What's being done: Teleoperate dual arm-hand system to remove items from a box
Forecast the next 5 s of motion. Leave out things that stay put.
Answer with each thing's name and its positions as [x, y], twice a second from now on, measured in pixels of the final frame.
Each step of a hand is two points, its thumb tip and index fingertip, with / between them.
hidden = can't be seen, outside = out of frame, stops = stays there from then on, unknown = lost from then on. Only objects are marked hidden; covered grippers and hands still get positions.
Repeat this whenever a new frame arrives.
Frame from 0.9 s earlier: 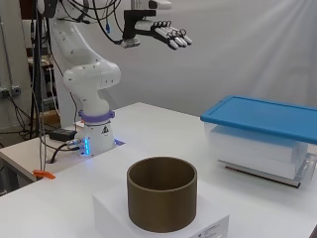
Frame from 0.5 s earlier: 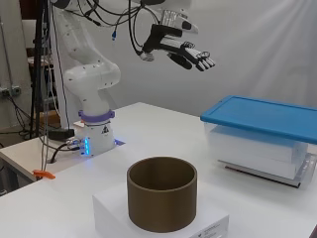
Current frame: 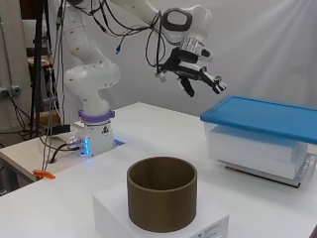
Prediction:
blue plastic lid: [274, 118] [274, 118] [275, 118] [286, 119] [293, 120] [293, 120] [293, 120] [300, 120] [306, 122] [307, 122] [313, 123]
five-fingered robot hand: [192, 95]/[225, 88] [202, 104]/[235, 92] [207, 108]/[237, 98] [225, 86]/[243, 80] [236, 64]/[246, 64] [223, 84]/[233, 90] [214, 104]/[223, 116] [221, 103]/[235, 120] [236, 98]/[249, 106] [235, 101]/[250, 115] [238, 105]/[258, 125]

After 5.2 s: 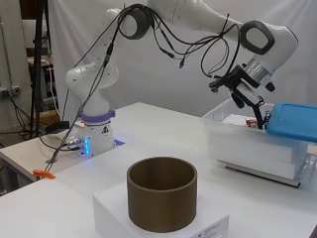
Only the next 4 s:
red and white snack packet: [261, 125] [261, 125] [261, 125] [252, 115] [226, 87] [203, 90] [187, 117] [167, 167] [174, 182]
five-fingered robot hand: [241, 107]/[265, 126] [236, 109]/[270, 116] [241, 116]/[277, 118] [241, 107]/[268, 110] [214, 81]/[239, 82] [189, 82]/[219, 83] [174, 108]/[208, 108] [165, 141]/[195, 141] [206, 103]/[235, 106]

